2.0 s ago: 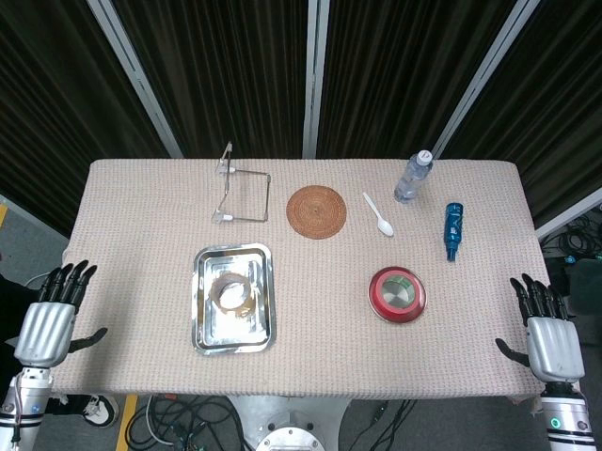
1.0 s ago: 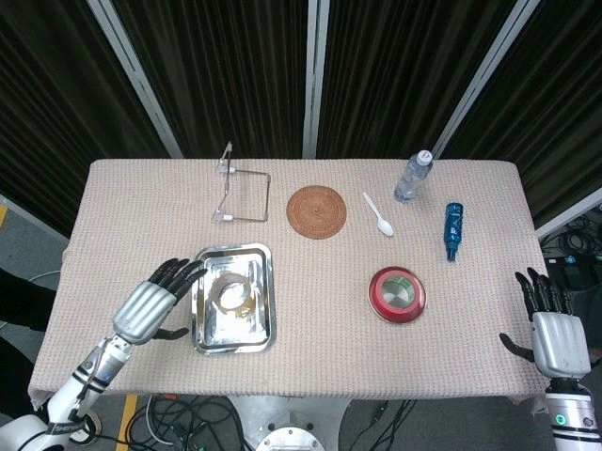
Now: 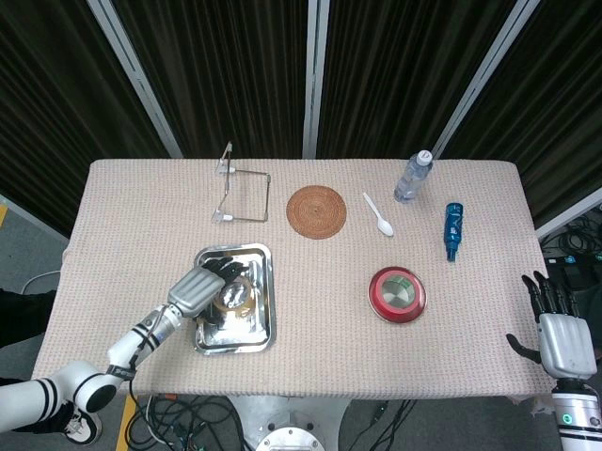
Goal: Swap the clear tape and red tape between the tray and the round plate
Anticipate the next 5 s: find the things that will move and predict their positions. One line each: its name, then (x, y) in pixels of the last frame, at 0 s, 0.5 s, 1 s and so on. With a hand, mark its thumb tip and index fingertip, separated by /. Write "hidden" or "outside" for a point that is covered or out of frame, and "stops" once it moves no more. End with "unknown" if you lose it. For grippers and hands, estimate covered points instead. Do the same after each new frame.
clear tape roll: (231, 293) (237, 288) (266, 269) (300, 268) (310, 261) stops
red tape roll: (397, 292) (397, 292) (397, 292) (397, 292) (397, 292) (397, 292) (397, 292) (397, 292) (386, 288) (329, 303) (318, 306)
left robot hand: (218, 320)/(247, 268) (225, 311)/(253, 270) (253, 288)/(281, 248) (288, 286)/(316, 250) (291, 280)/(321, 242) (198, 288)/(214, 238) (133, 322)/(134, 266) (131, 326)/(130, 271) (124, 333)/(120, 276) (119, 335)/(113, 279) (118, 336)/(112, 281)
right robot hand: (507, 335)/(523, 275) (510, 335)/(526, 276) (515, 336)/(533, 278) (525, 338)/(547, 280) (524, 337)/(546, 280) (483, 325)/(486, 266) (418, 316)/(401, 260) (403, 315)/(386, 260) (393, 311)/(378, 268) (342, 324)/(318, 286) (325, 331)/(293, 287)

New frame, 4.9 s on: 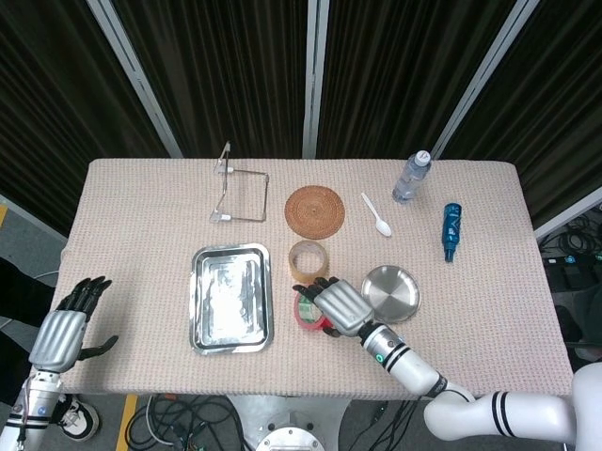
clear tape roll: (309, 261) (309, 261) (309, 261) (309, 261) (311, 263) (314, 263) (318, 259) (330, 259) (380, 280) (393, 291) (392, 291)
left robot hand: (118, 336)/(112, 281) (119, 335)/(113, 279) (117, 334)/(110, 278) (114, 334)/(105, 278) (114, 335)/(105, 279) (114, 335)/(105, 279) (114, 335)/(105, 279) (117, 332)/(108, 277) (127, 331)/(121, 275) (130, 332)/(126, 275) (131, 332)/(127, 275)
right robot hand: (324, 329)/(293, 288) (330, 338)/(291, 287) (316, 293)/(284, 239) (300, 280)/(272, 227) (301, 281)/(277, 229) (305, 280)/(284, 229) (308, 276)/(288, 226) (320, 276)/(301, 225) (372, 298)/(355, 245) (384, 308)/(366, 256) (387, 311)/(366, 253)

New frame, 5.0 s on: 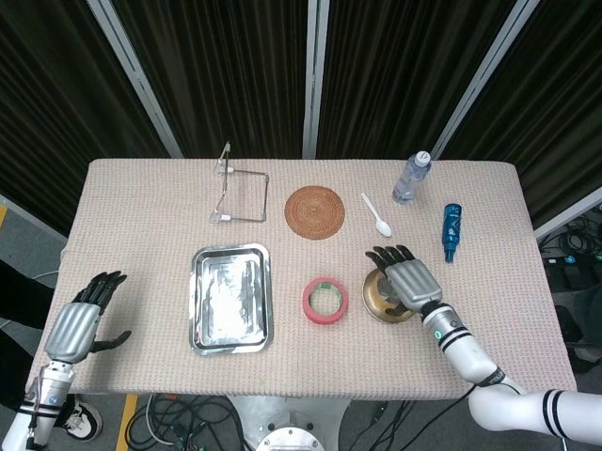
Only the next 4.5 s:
red tape roll: (325, 301) (325, 301) (325, 301) (325, 301) (325, 301) (325, 301) (316, 299) (266, 288) (237, 281) (237, 281)
left robot hand: (131, 332)/(127, 275) (182, 329)/(196, 270) (248, 327)/(277, 278) (294, 325)/(334, 283) (305, 322)/(347, 284) (305, 320)/(345, 285) (299, 317)/(335, 283) (252, 308)/(283, 269) (220, 303)/(244, 257) (214, 303)/(231, 251)
right robot hand: (387, 311)/(366, 253) (436, 278)/(437, 210) (478, 271)/(494, 203) (505, 267)/(531, 199) (510, 268)/(539, 200) (511, 269)/(541, 201) (507, 269)/(535, 201) (498, 268)/(521, 201) (491, 270)/(511, 203) (490, 272)/(509, 205)

